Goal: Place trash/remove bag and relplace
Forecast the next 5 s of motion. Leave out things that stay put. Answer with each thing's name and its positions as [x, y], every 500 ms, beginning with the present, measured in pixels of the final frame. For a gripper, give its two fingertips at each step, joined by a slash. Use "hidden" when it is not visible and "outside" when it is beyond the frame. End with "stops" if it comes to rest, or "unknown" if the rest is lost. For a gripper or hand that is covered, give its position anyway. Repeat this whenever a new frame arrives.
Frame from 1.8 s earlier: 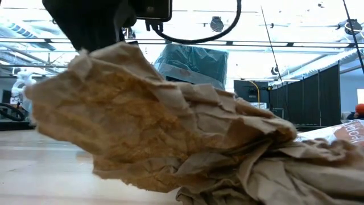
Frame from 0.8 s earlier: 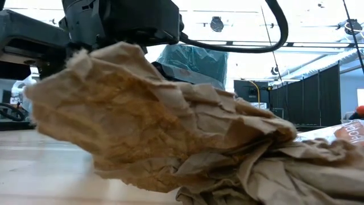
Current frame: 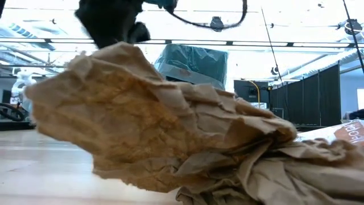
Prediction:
beige paper scrap: [94, 64] [150, 17] hidden hidden hidden hidden hidden hidden hidden hidden hidden
white and orange snack wrapper: [334, 138] [334, 138] [334, 138] [334, 138] [334, 138] [334, 138] [334, 138] [334, 138] [334, 138] [338, 139] [350, 142]
robot's left gripper: [123, 75]/[123, 75] [163, 17]/[164, 17] [176, 28]/[176, 27] [180, 29]/[183, 28] [168, 40]/[170, 38] [158, 50]/[162, 43] [132, 36]/[140, 24] [118, 21]/[127, 4] [100, 14]/outside outside [111, 10]/outside
robot's right gripper: outside [262, 19]/[267, 33] [231, 50]/[239, 58] [216, 50]/[225, 58] [217, 49]/[225, 57] [246, 72]/[251, 79] [246, 103]/[252, 109] [242, 103]/[251, 110] [237, 125]/[251, 131] [260, 113]/[261, 113] [255, 18]/[255, 18]

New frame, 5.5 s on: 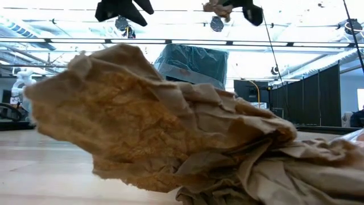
small brown paper scrap: [218, 9] [199, 27] [193, 43] hidden hidden hidden hidden hidden hidden hidden hidden
robot's left gripper: [146, 25]/[153, 15] [146, 55]/[149, 51] [141, 65]/[143, 62] [142, 56]/[144, 52] [143, 26]/[146, 20] [149, 17]/[152, 9] [193, 6]/outside [191, 23]/[185, 13] [197, 34]/[180, 18] [200, 93]/[151, 108] [203, 142]/[160, 163]
robot's right gripper: [216, 9]/[216, 9] [195, 28]/[196, 29] [189, 38]/[195, 46] [206, 27]/[211, 36] [246, 8]/[249, 19] [293, 31]/[289, 49] [306, 22]/[302, 45] [308, 22]/[304, 46] [307, 22]/[305, 46] [307, 22]/[306, 46] [308, 21]/[308, 45]

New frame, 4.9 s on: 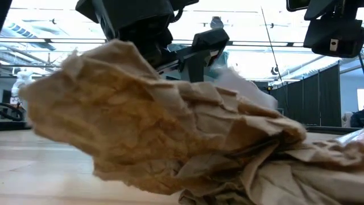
white tissue: [242, 96] hidden hidden hidden hidden hidden hidden hidden hidden hidden [203, 79]
robot's left gripper: [206, 140]/[159, 162] [204, 126]/[202, 127] [190, 83]/[190, 84] [193, 41]/[194, 40] outside outside [250, 32]/outside [211, 85]/[255, 63] [175, 128]/[220, 116] [197, 139]/[201, 138] [206, 11]/[209, 9]
robot's right gripper: [308, 21]/[308, 46] [308, 21]/[308, 45] [308, 21]/[308, 45] [310, 21]/[308, 45] [310, 22]/[309, 46] [329, 14]/[322, 41] outside/[363, 38] outside outside outside outside/[341, 7]

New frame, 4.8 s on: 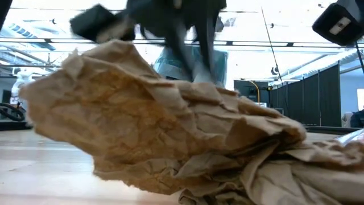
white tissue: [203, 79] hidden hidden [167, 6] hidden hidden hidden hidden hidden hidden hidden
robot's left gripper: [207, 85]/[211, 83] outside outside [166, 6]/[167, 6] [179, 51]/[180, 50] [180, 62]/[186, 57] [159, 41]/[165, 33] [136, 7]/outside outside outside outside
robot's right gripper: outside [330, 35]/[301, 59] [295, 80]/[275, 97] [253, 88]/[248, 102] [234, 92]/[239, 106] [229, 95]/[237, 108] [219, 80]/[224, 95] [263, 68]/[249, 85] [264, 95]/[243, 100] [226, 124]/[222, 125] [183, 18]/[183, 18]

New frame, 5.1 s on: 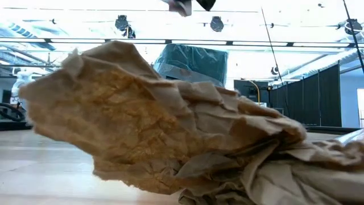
crumpled white scrap: [179, 6] [180, 19] hidden hidden hidden hidden hidden hidden hidden hidden hidden
robot's left gripper: outside [122, 1]/outside [115, 23]/[109, 12] [126, 9]/outside [137, 8]/outside outside outside outside outside outside outside
robot's right gripper: [177, 4]/[177, 4] [177, 13]/[177, 13] [193, 45]/[197, 47] [195, 30]/[201, 39] outside outside/[283, 10] outside/[328, 48] [325, 61]/[296, 86] [348, 48]/[296, 88] outside/[281, 78] outside/[284, 199]

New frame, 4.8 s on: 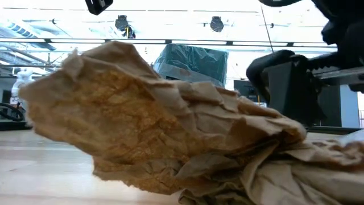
white and orange snack wrapper: [350, 142] hidden hidden hidden [198, 23] hidden hidden hidden hidden hidden hidden
robot's left gripper: outside outside outside [141, 15]/outside [127, 23]/[122, 8] [126, 23]/[121, 8] [126, 23]/[122, 7] [130, 27]/[129, 11] outside outside outside
robot's right gripper: outside/[274, 164] [333, 139]/[327, 140] outside outside [188, 26]/[188, 26] [179, 40]/[186, 46] [182, 42]/[191, 51] [176, 17]/[183, 32] outside/[229, 15] outside outside

